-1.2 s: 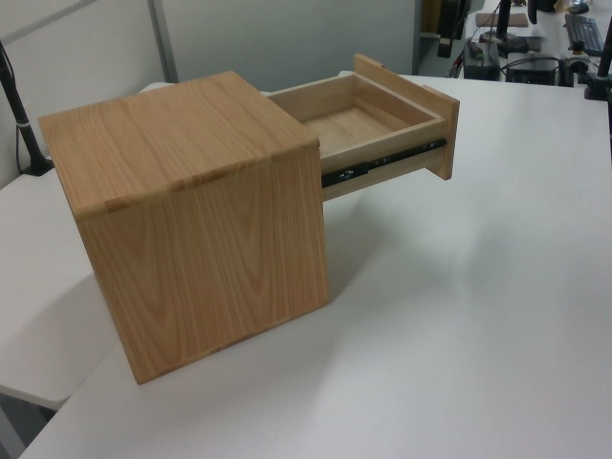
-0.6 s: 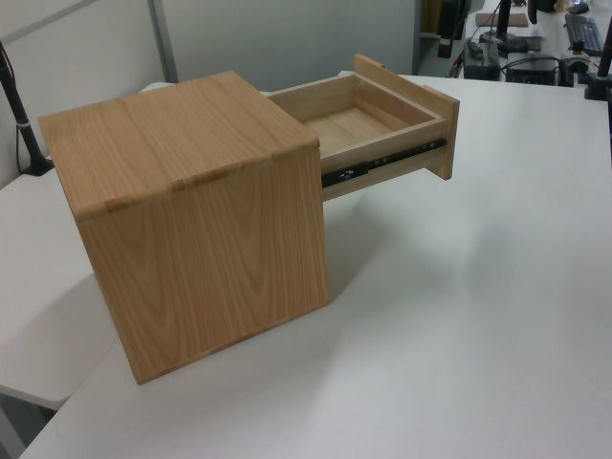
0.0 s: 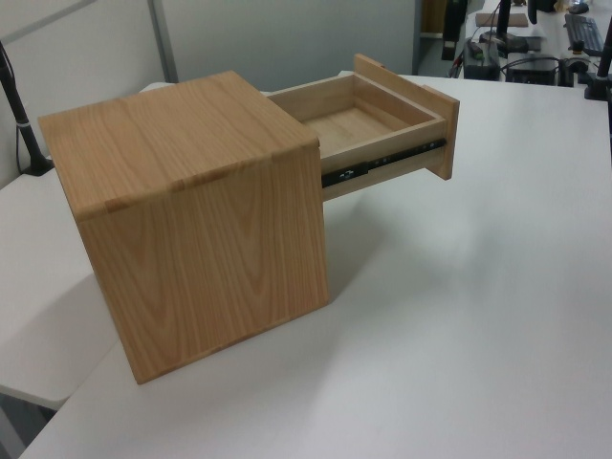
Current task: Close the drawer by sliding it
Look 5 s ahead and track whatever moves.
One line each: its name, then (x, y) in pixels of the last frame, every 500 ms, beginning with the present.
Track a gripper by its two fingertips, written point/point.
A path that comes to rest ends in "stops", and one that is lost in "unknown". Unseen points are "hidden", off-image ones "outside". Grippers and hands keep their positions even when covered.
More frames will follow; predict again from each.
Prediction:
wooden drawer: (360, 129) (360, 129) (359, 129) (353, 131) (325, 139) (283, 151) hidden hidden hidden hidden hidden
gripper: (453, 42)/(448, 60) (449, 60)/(452, 76) (433, 93)/(432, 93) (421, 112)/(421, 112) (387, 115)/(387, 115) (347, 127)/(346, 127) (306, 139)/(306, 139) (293, 151)/(293, 150) (291, 145)/(291, 145) (342, 124)/(341, 124) (424, 70)/(424, 70)

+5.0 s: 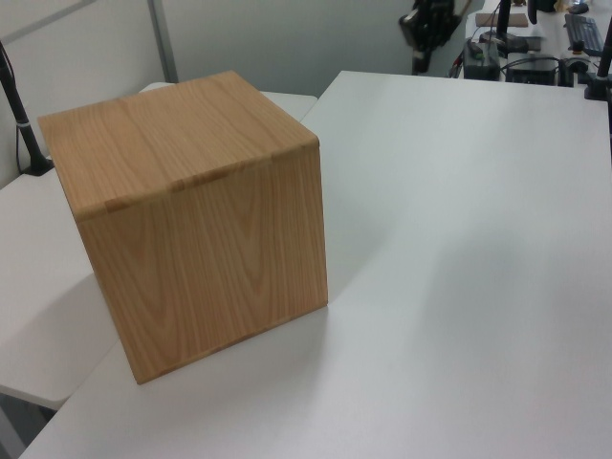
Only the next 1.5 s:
gripper: (418, 73)/(418, 73) (450, 69)/(446, 71) (459, 51)/(452, 64) (462, 45)/(455, 63)

